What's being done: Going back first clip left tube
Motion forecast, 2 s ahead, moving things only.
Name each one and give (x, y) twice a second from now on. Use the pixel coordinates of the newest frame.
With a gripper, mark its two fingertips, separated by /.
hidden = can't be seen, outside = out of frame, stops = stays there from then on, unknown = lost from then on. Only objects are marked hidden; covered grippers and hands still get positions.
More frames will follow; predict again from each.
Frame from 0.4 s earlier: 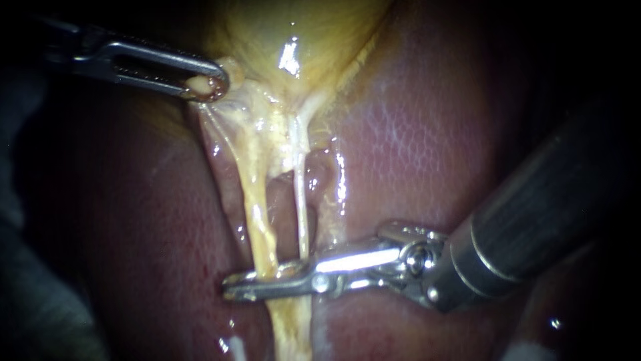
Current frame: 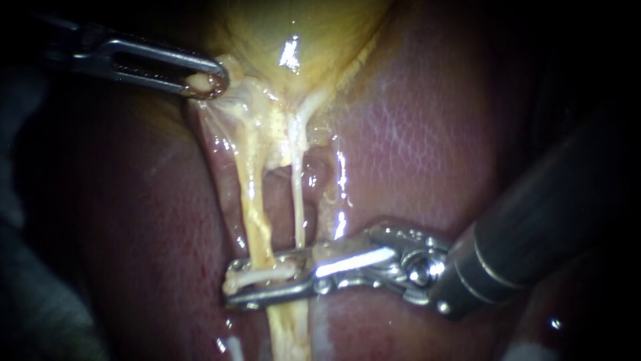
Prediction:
white surgical clip: (260, 276) (259, 269) (259, 269) (268, 273) (277, 278)
yellow gallbladder: (286, 63) (285, 63) (285, 63) (293, 68) (301, 73)
thick yellowish duct: (257, 230) (256, 228) (256, 228) (266, 232) (276, 237)
thin white artery: (298, 218) (301, 217) (298, 217) (307, 222) (317, 228)
left gripper: (222, 85)/(225, 78) (221, 85)/(225, 78) (221, 85)/(225, 78) (236, 95)/(240, 88) (250, 104)/(254, 97)
right gripper: (230, 267)/(227, 302) (272, 226)/(255, 283) (345, 196)/(341, 258) (381, 184)/(382, 249) (387, 183)/(388, 249)

